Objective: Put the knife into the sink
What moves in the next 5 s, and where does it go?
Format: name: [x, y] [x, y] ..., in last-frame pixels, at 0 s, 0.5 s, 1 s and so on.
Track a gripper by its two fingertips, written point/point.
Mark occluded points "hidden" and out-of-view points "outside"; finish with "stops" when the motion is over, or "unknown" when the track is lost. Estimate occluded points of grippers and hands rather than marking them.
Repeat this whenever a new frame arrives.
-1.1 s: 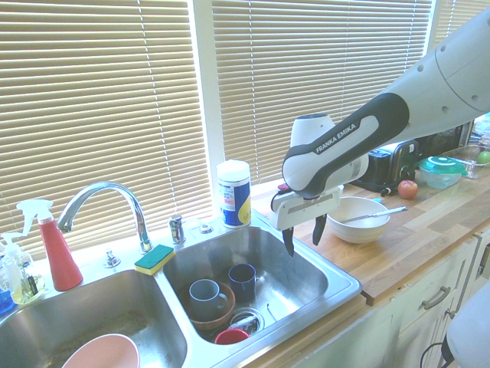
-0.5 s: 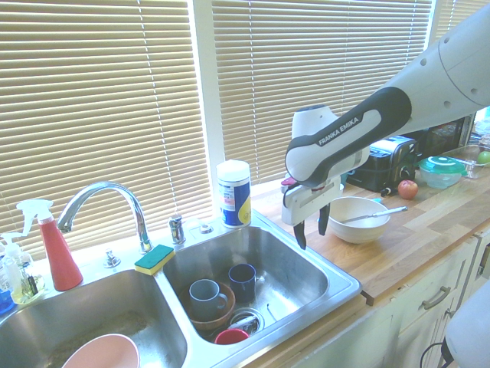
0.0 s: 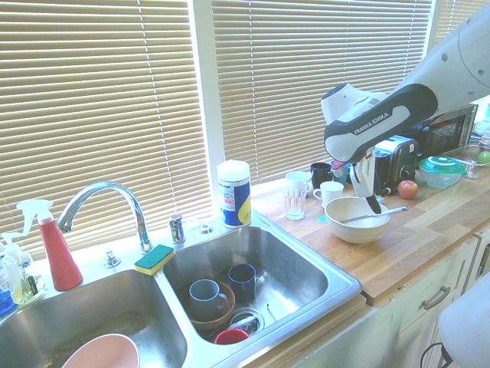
silver table knife: [374, 215] [374, 215] [374, 215] [374, 215] [373, 213] [365, 203] [321, 214] [277, 225] [243, 241] [237, 270] [235, 293]
robot gripper: [379, 214]/[376, 200] [399, 219]/[397, 201] [402, 223]/[402, 206] [400, 223]/[400, 210] [400, 216]/[400, 212] [393, 209]/[393, 204] [340, 226]/[342, 222] [286, 242]/[292, 239] [245, 262]/[252, 259] [239, 289]/[247, 286] [237, 312]/[245, 309]

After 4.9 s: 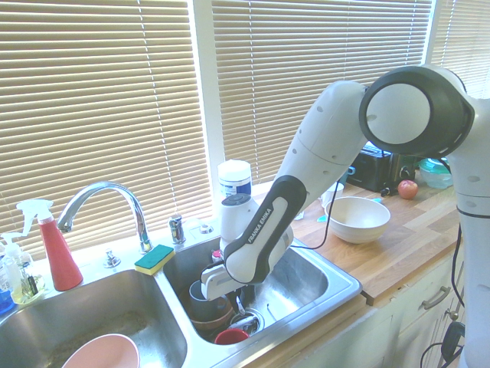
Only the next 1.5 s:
silver table knife: [234, 292] [237, 297] [236, 300] [237, 307]

